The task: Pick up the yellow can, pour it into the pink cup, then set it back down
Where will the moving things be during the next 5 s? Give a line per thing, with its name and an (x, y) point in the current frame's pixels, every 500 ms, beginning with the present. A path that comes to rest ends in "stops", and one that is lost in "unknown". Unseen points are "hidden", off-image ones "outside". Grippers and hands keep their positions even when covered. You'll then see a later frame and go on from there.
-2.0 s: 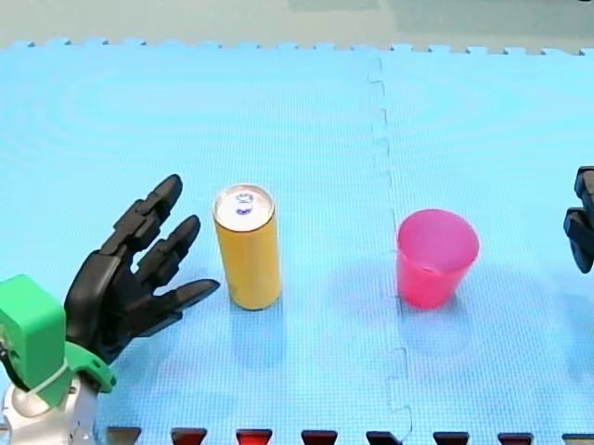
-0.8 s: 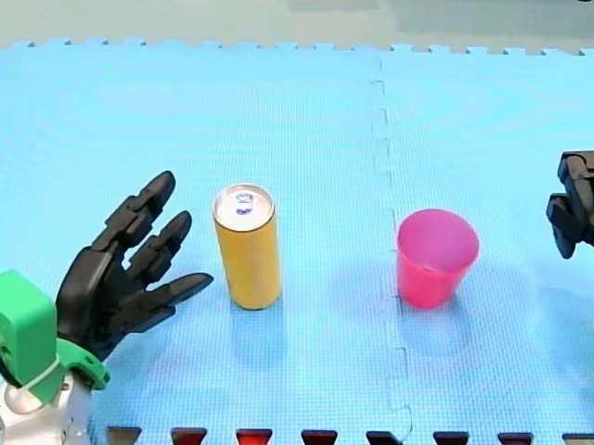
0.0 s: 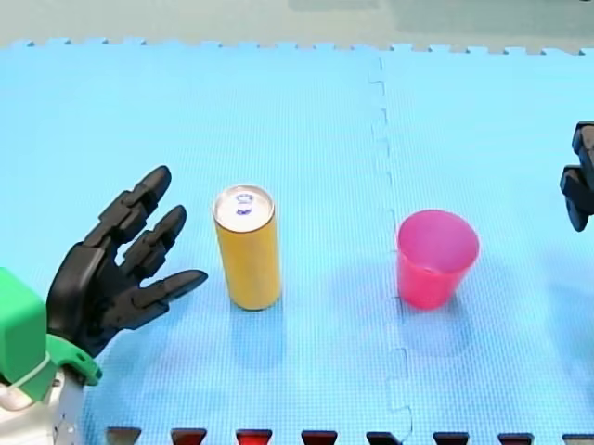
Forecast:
yellow can: (249, 247) (249, 247) (249, 247) (249, 247) (249, 247) (249, 247) (251, 247) (262, 249) (270, 253) (276, 248) (266, 240)
robot's left hand: (191, 236) (189, 236) (190, 238) (196, 241) (207, 252) (214, 253) (239, 241) (264, 238) (283, 241) (298, 236) (288, 235)

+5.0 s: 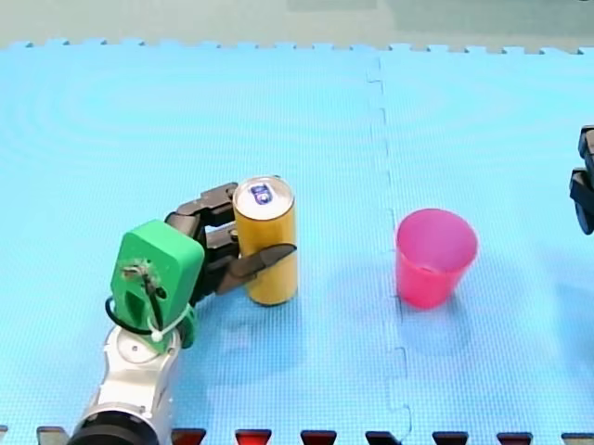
yellow can: (266, 240) (261, 225) (281, 167) (318, 156) (333, 143) (348, 129) (356, 113) (355, 113) (359, 116) (363, 119) (361, 122)
robot's left hand: (288, 235) (283, 211) (301, 172) (324, 161) (356, 148) (366, 148) (373, 132) (372, 132) (375, 134) (377, 137) (377, 139)
robot's right hand: (572, 195) (567, 196) (560, 197) (556, 196) (552, 196) (550, 197) (544, 199) stops

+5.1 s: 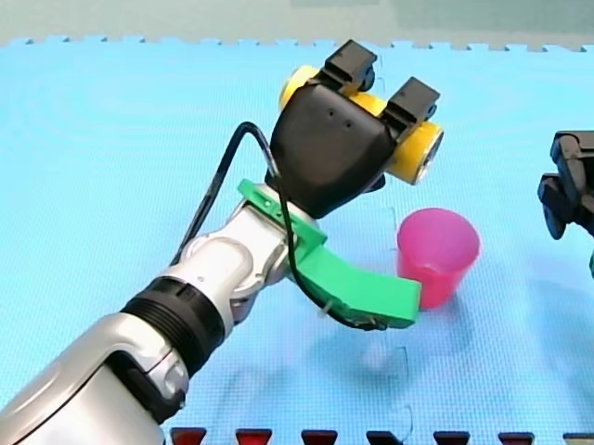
yellow can: (360, 123) (361, 123) (360, 123) (351, 108) (330, 110) (309, 119) (290, 158) (239, 180) (206, 191) (220, 219) (241, 236)
robot's left hand: (375, 141) (375, 140) (375, 139) (364, 128) (336, 87) (331, 121) (320, 155) (236, 171) (222, 177) (242, 207) (260, 224)
robot's right hand: (544, 198) (541, 198) (540, 199) (547, 199) (549, 199) (548, 200) (546, 201) (557, 198) (562, 198) (564, 200) (566, 201)

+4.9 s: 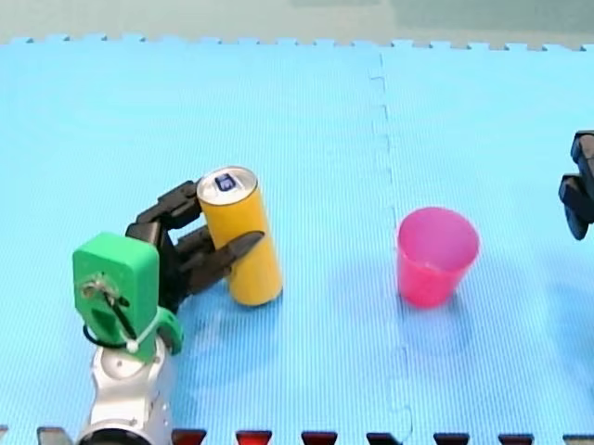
yellow can: (240, 235) (242, 236) (250, 242) (265, 260) (270, 266) (262, 261) stops
robot's left hand: (259, 223) (262, 224) (268, 229) (285, 257) (287, 259) (268, 253) (259, 248) (258, 248) (236, 235) (210, 246) (196, 253)

